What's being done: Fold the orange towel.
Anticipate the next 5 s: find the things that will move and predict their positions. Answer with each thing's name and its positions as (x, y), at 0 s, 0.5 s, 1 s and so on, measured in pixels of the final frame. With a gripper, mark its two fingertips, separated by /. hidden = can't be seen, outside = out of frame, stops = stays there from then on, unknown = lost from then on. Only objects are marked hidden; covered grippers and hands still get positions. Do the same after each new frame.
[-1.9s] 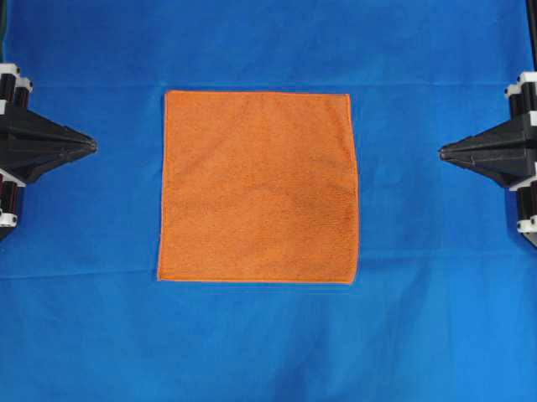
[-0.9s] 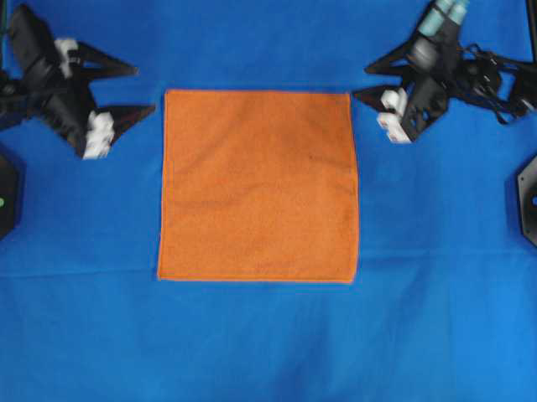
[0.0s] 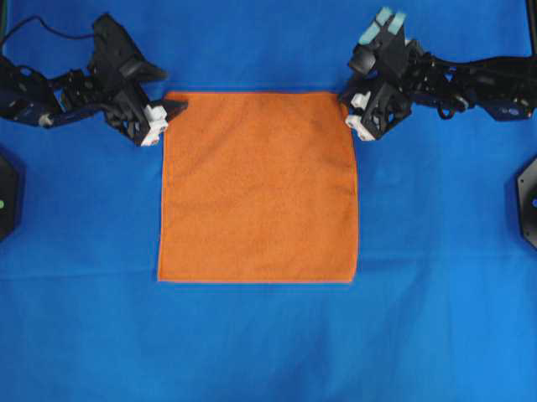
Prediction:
orange towel: (258, 187) (258, 187) (257, 184) (257, 195) (257, 217) (257, 233) stops
robot's left gripper: (165, 76)/(187, 108) (175, 96)/(176, 99) (172, 85)/(173, 89) (172, 102)/(173, 105) (168, 191)/(168, 194) (167, 258)/(167, 262) (168, 260)/(167, 264) (172, 237)/(165, 287) (168, 177)/(169, 220) (169, 173)/(172, 213) (169, 180)/(172, 206)
robot's right gripper: (334, 108)/(354, 78) (339, 102)/(346, 90) (343, 92)/(350, 80) (349, 107)/(355, 94) (349, 185)/(353, 171) (355, 251)/(357, 236) (353, 262)/(355, 246) (352, 283)/(355, 240) (346, 209)/(358, 167) (350, 203)/(363, 165) (343, 203)/(355, 169)

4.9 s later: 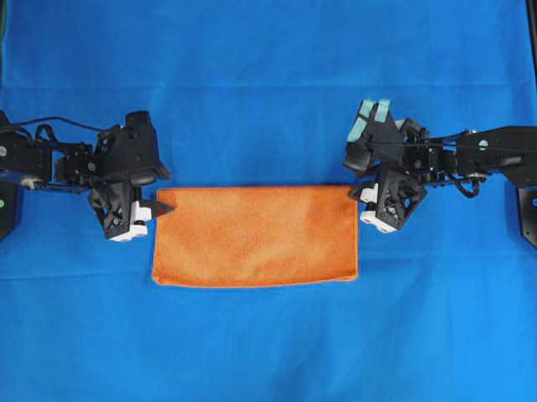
orange towel: (256, 235) (256, 223) (255, 210) (256, 197) (262, 180) (282, 166) (285, 159) (295, 165) (305, 171) (313, 176) (307, 177)
robot's left gripper: (170, 176)/(172, 210) (168, 194)/(168, 199) (167, 190)/(168, 194) (153, 172)/(153, 178) (164, 187)/(164, 193) (242, 247)/(240, 253) (290, 259)/(289, 265) (362, 265)/(361, 271) (335, 265)/(334, 271) (282, 267)/(281, 272) (276, 262)/(270, 300)
robot's right gripper: (346, 204)/(359, 167) (344, 196)/(348, 182) (345, 190)/(349, 176) (360, 172)/(364, 156) (352, 151)/(357, 135) (320, 67)/(327, 52) (285, 37)/(292, 21) (344, 40)/(352, 25) (332, 57)/(339, 42) (289, 63)/(295, 49) (287, 85)/(300, 53)

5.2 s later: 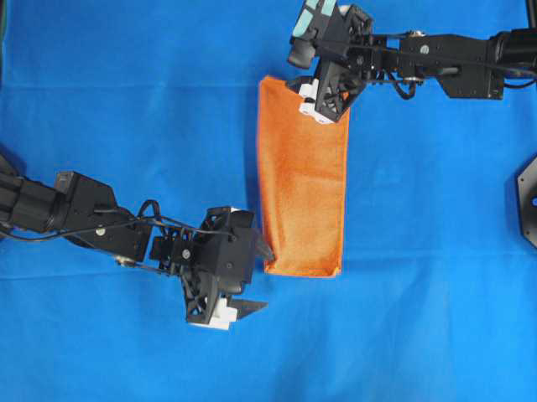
orange towel: (303, 178) (296, 179) (296, 179) (296, 179) (296, 179) (296, 179) (296, 179) (296, 178) (295, 177) (295, 176) (295, 187)
robot's left gripper: (275, 256)/(265, 309) (235, 239)/(223, 294) (170, 179)/(161, 239) (125, 147)/(120, 205) (130, 138)/(127, 195) (200, 99)/(211, 149) (247, 77)/(262, 119) (255, 71)/(266, 94) (260, 88)/(261, 92) (260, 84)/(261, 88) (255, 115)/(256, 119)
robot's right gripper: (285, 90)/(302, 45) (297, 86)/(315, 39) (358, 143)/(370, 88) (389, 183)/(392, 129) (379, 165)/(385, 112) (338, 109)/(357, 66) (331, 111)/(350, 74) (331, 103)/(343, 80) (330, 104)/(336, 91) (330, 98)/(337, 84) (328, 121)/(334, 106)

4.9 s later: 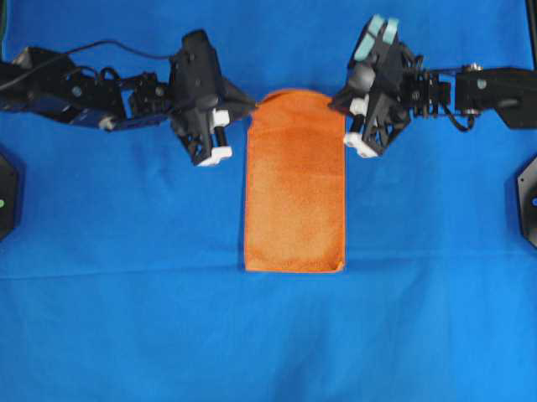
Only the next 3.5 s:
orange towel: (295, 182) (295, 210) (294, 224) stops
robot's left gripper: (257, 105)/(258, 109) (248, 201)/(248, 205) (245, 252)/(244, 256) (250, 252)/(248, 264) (244, 234)/(235, 274) (179, 209)/(168, 255) (94, 165)/(85, 213) (79, 152)/(74, 198)
robot's right gripper: (327, 112)/(333, 97) (335, 189)/(338, 173) (342, 240)/(345, 224) (336, 251)/(339, 230) (337, 260)/(345, 213) (371, 232)/(375, 178) (439, 202)/(440, 146) (449, 186)/(454, 135)

